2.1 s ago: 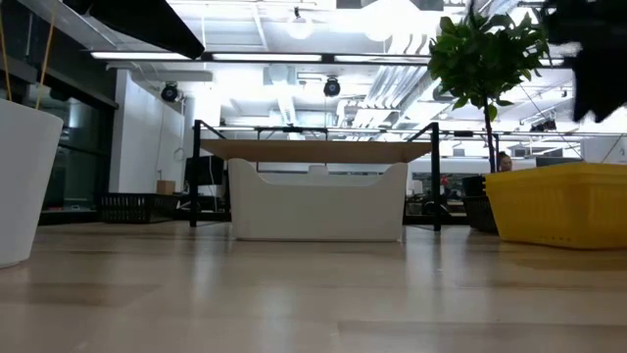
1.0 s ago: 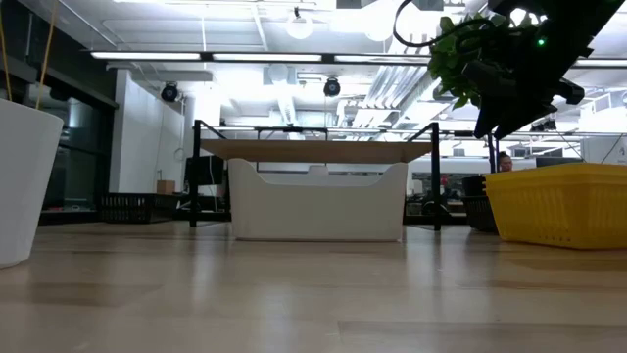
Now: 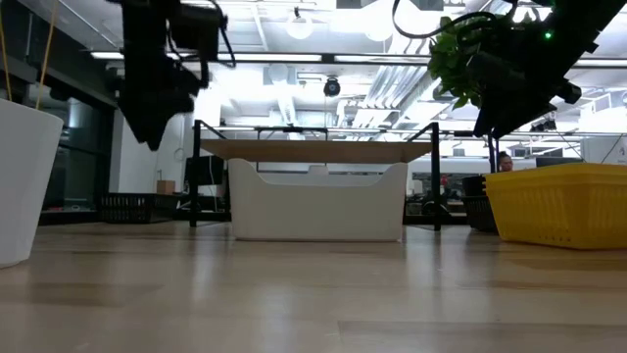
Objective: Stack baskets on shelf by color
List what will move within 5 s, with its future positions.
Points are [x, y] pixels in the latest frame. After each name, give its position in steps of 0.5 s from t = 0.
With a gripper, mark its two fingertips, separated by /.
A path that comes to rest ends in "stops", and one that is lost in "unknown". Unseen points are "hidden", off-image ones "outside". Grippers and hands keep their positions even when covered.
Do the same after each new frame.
black slotted basket: [140, 208] [140, 208] [140, 208] [140, 208] [138, 208] [137, 208] [120, 201] [132, 173] [147, 113] hidden hidden
robot's left gripper: [138, 137]/[150, 145] [139, 165]/[143, 174] [133, 174]/[136, 185] [143, 185]/[146, 195] [138, 185]/[142, 195] [139, 191]/[141, 195] [142, 191]/[142, 191] [152, 144]/[152, 144] [168, 72]/[168, 72] outside outside

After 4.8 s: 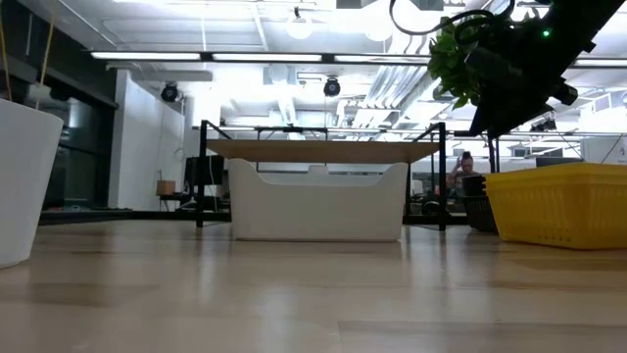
white plastic bin: [10, 181] [10, 181] [10, 181] [15, 181] [25, 180] stops
robot's left gripper: outside outside outside outside outside outside outside outside [173, 117]/[158, 117] [201, 33]/[196, 20] [195, 77]/[193, 66]
robot's right gripper: [471, 134]/[487, 137] [469, 133]/[485, 136] [468, 132]/[484, 136] [468, 133]/[484, 136] [468, 133]/[484, 136] [468, 133]/[484, 136] [466, 132]/[482, 136] [467, 132]/[482, 136] [467, 132]/[483, 136] [468, 173]/[486, 170] [484, 195]/[502, 188]

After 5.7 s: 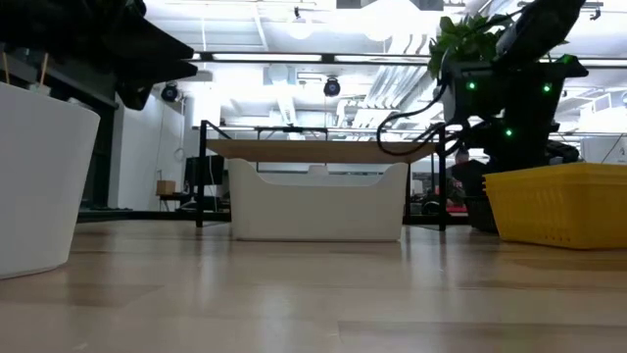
black slotted basket: [509, 215] [485, 160] [461, 106] [437, 51] [423, 52] [409, 53] [392, 39] [372, 26] [340, 40] [238, 32] [87, 38]
robot's left gripper: [197, 69]/[195, 56] [197, 69]/[195, 56] [197, 69]/[195, 57] [198, 26]/[188, 7] outside [283, 13]/outside outside outside outside [197, 3]/[196, 3] outside
robot's right gripper: [492, 218]/[511, 212] [507, 207]/[509, 207] [484, 128]/[484, 128] [424, 11]/[424, 11] outside outside outside outside outside outside outside

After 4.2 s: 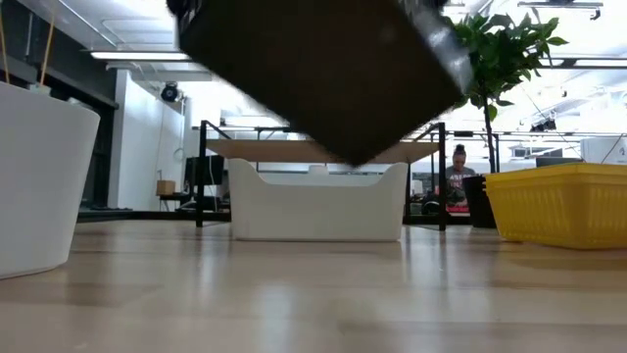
black slotted basket: [323, 51] [181, 20] [25, 51] hidden hidden hidden hidden hidden hidden hidden hidden

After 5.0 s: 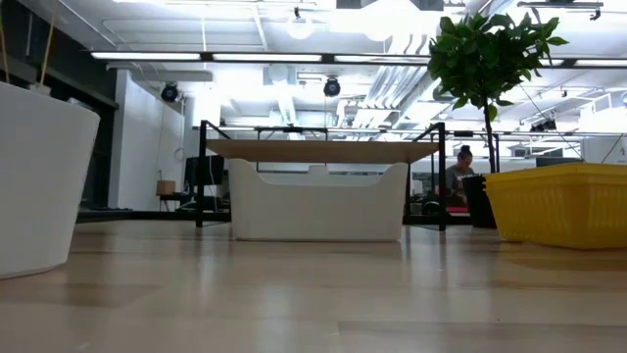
white plastic bin: [27, 179] [5, 132] hidden hidden hidden [332, 117] [333, 136] [334, 155] [334, 163] stops
white bin with scooped side: [317, 201] [317, 201] [317, 201] [317, 201] [317, 201] [319, 201] [325, 201] [330, 201] stops
robot's left gripper: outside outside outside [224, 59]/[224, 59] [312, 85]/[312, 85] [304, 120]/[304, 120] [309, 128]/[309, 129] [304, 91]/[303, 91] [293, 26]/[293, 15] [217, 1]/outside outside
robot's right gripper: outside outside outside outside outside outside outside outside outside [346, 24]/[354, 43] [342, 154]/[343, 141]

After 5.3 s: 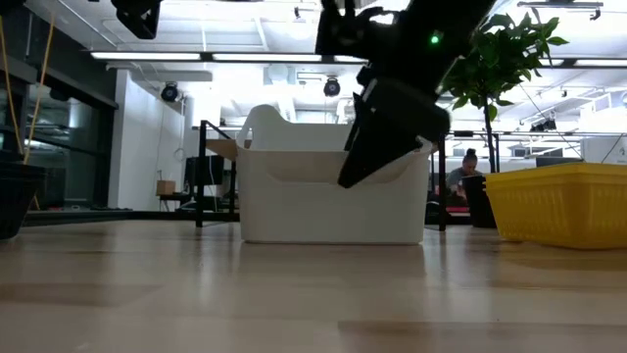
white plastic bin: [334, 164] [335, 166] [328, 174] [326, 181] stops
yellow plastic basket: [570, 206] [570, 206] [570, 206] [570, 206] [570, 206] [570, 206] [570, 206] [570, 206] [570, 206] [565, 206] [551, 206]
robot's left gripper: outside outside outside outside outside outside outside stops
robot's right gripper: [341, 182]/[343, 165] [332, 168]/[332, 167] [318, 125]/[318, 125] [323, 139]/[323, 139] [368, 91]/[365, 97] outside outside outside outside outside outside

